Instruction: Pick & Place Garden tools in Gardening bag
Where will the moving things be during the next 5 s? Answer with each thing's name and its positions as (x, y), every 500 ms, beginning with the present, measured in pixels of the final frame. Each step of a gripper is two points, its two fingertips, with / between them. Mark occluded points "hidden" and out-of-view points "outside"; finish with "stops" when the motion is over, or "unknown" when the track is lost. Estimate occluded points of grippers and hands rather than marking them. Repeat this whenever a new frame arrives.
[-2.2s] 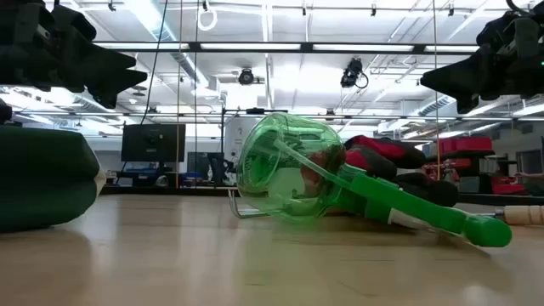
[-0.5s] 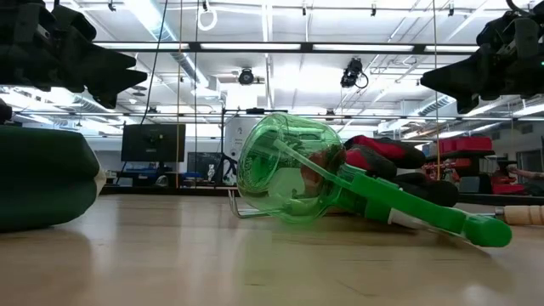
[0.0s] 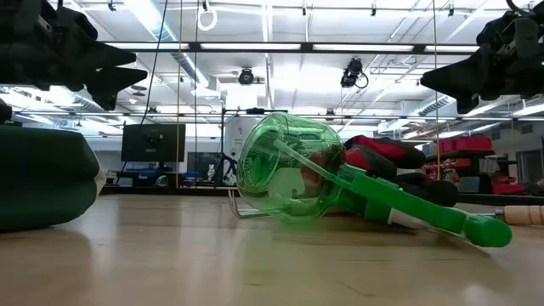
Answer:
beige and green gardening bag: (34, 177) (34, 177) (34, 177) (34, 177) (34, 177) (34, 177) (35, 177) (39, 176) (46, 169) (65, 148) (95, 123)
robot's left gripper: (144, 81)/(134, 65) (110, 111)/(103, 91) (6, 148)/outside outside outside outside outside outside outside outside (87, 63)/(87, 63)
robot's right gripper: (424, 78)/(421, 82) (425, 59)/(422, 64) (429, 39)/(426, 46) (431, 38)/(428, 45) (432, 38)/(428, 45) (434, 36)/(430, 43) (434, 36)/(430, 43) (434, 36)/(430, 43) (433, 39)/(429, 46) (432, 44)/(428, 51) (432, 44)/(428, 51)

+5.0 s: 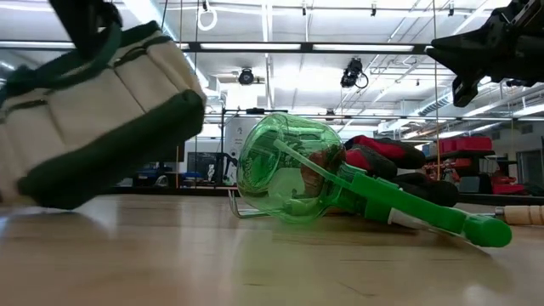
beige and green gardening bag: (95, 123) (136, 132) (139, 137) (124, 135) (123, 136) (137, 137) (156, 135) (155, 133) (158, 132) stops
robot's left gripper: (87, 63)/(87, 63) (147, 86)/(147, 86) (137, 98)/(137, 98) (106, 90)/(106, 90) (106, 90)/(106, 90) (132, 92)/(131, 92) (142, 89)/(141, 89) (138, 85)/(136, 84) (145, 83)/(144, 83) stops
robot's right gripper: (432, 44)/(428, 51) (432, 46)/(428, 52) (431, 54)/(427, 61) (431, 54)/(427, 61) (431, 32)/(427, 40) (363, 22)/(361, 30) (277, 30)/(278, 38) (239, 60)/(241, 68) (224, 50)/(228, 60) (194, 60)/(201, 79) (180, 63)/(187, 83)

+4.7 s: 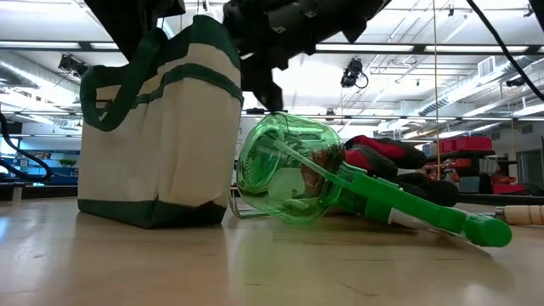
beige and green gardening bag: (160, 131) (160, 131) (160, 131) (157, 129) (148, 125) (143, 122) (146, 124) (152, 127) (163, 132) (166, 134) (167, 135)
green spray bottle: (344, 180) (344, 180) (344, 180) (346, 181) (348, 181) (350, 180) (352, 181) (352, 181) (355, 184) stops
red and black gloves: (382, 176) (382, 176) (382, 176) (383, 176) (383, 176) (384, 176) (385, 177) (385, 177) (395, 180) stops
wooden-handled hand cultivator: (303, 204) (303, 204) (303, 204) (304, 204) (305, 204) (305, 204) (307, 204) (308, 204) (315, 205) stops
robot's left gripper: (147, 83)/(145, 82) (147, 83)/(146, 82) (144, 82)/(142, 82) (124, 81)/(124, 80) (89, 71)/(89, 70) (57, 60)/(57, 60) (23, 38)/(23, 37) (66, 62)/(65, 61) (114, 78)/(109, 76) (132, 81)/(114, 71) (139, 89)/(118, 79)
robot's right gripper: (187, 69)/(195, 88) (179, 64)/(186, 85) (186, 80)/(190, 91) (195, 75)/(195, 75) (214, 100)/(214, 100) (229, 118)/(229, 118) (235, 125)/(235, 125) (231, 122)/(231, 122) (227, 118)/(228, 118) (223, 112)/(224, 114) (221, 105)/(226, 114)

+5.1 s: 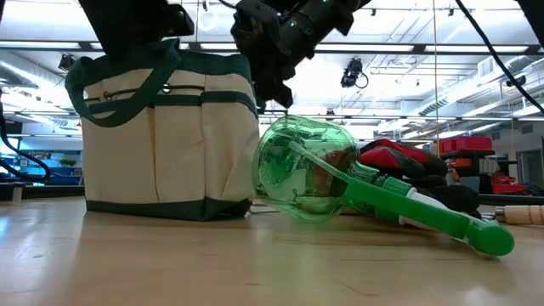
green spray bottle: (356, 185) (356, 185) (356, 185) (356, 185) (353, 185) (336, 181) (333, 183) (330, 181) (330, 179) (340, 136) (303, 63)
robot's left gripper: (139, 86)/(118, 75) (146, 36)/(130, 21) (143, 19)/(125, 3) stops
robot's right gripper: (222, 98)/(228, 108) (266, 95)/(270, 107) (332, 86)/(334, 103) (369, 89)/(367, 104) (374, 144)/(375, 156) (359, 167)/(363, 179) (363, 175)/(368, 186) (347, 203)/(355, 212) (357, 229)/(362, 232) (373, 182)/(375, 185) (342, 68)/(345, 75)

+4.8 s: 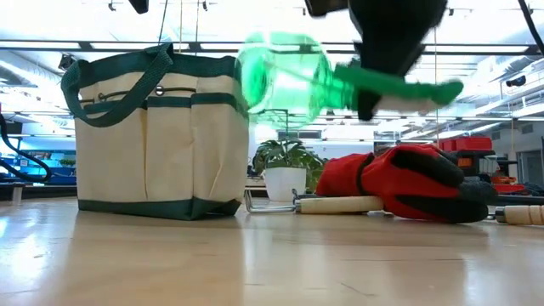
green spray bottle: (327, 82) (267, 36) (212, 4) (173, 12) (150, 15) (146, 25) (154, 24) (162, 23) (164, 31) (154, 71) (153, 85)
robot's left gripper: (142, 20)/(125, 4) (142, 20)/(125, 4) (133, 18)/(114, 1) (120, 11)/outside (113, 7)/outside (110, 10)/outside (110, 10)/outside (108, 10)/outside (108, 8)/outside (108, 8)/outside (114, 8)/outside
robot's right gripper: (360, 115)/(362, 120) (300, 36)/(305, 44) (227, 14)/(235, 25) (180, 38)/(190, 50) (161, 40)/(170, 53) (167, 54)/(175, 68) (184, 47)/(190, 66) (189, 24)/(196, 50) (191, 16)/(198, 50) (191, 12)/(198, 50) outside/(248, 28)

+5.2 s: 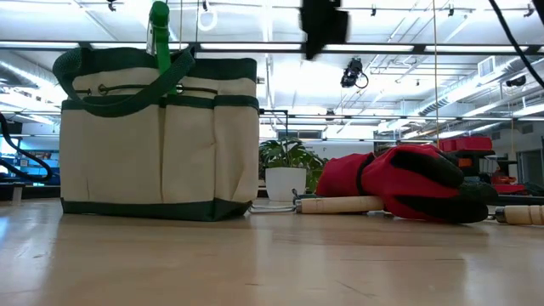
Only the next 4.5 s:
red and black gloves: (404, 184) (404, 184) (404, 184) (404, 185) (409, 187) (400, 182) (361, 123) (316, 59) (272, 33) (228, 7)
wooden-handled hand rake: (505, 213) (505, 213) (505, 213) (505, 213) (500, 213) (490, 212) (481, 210) (474, 209) stops
robot's right gripper: (307, 34)/(310, 60) (384, 91)/(387, 97) (386, 146)/(397, 139) (348, 160)/(359, 156) (358, 198)/(368, 192) (362, 183)/(363, 182) (342, 105)/(342, 105) (295, 29)/(295, 29) outside outside

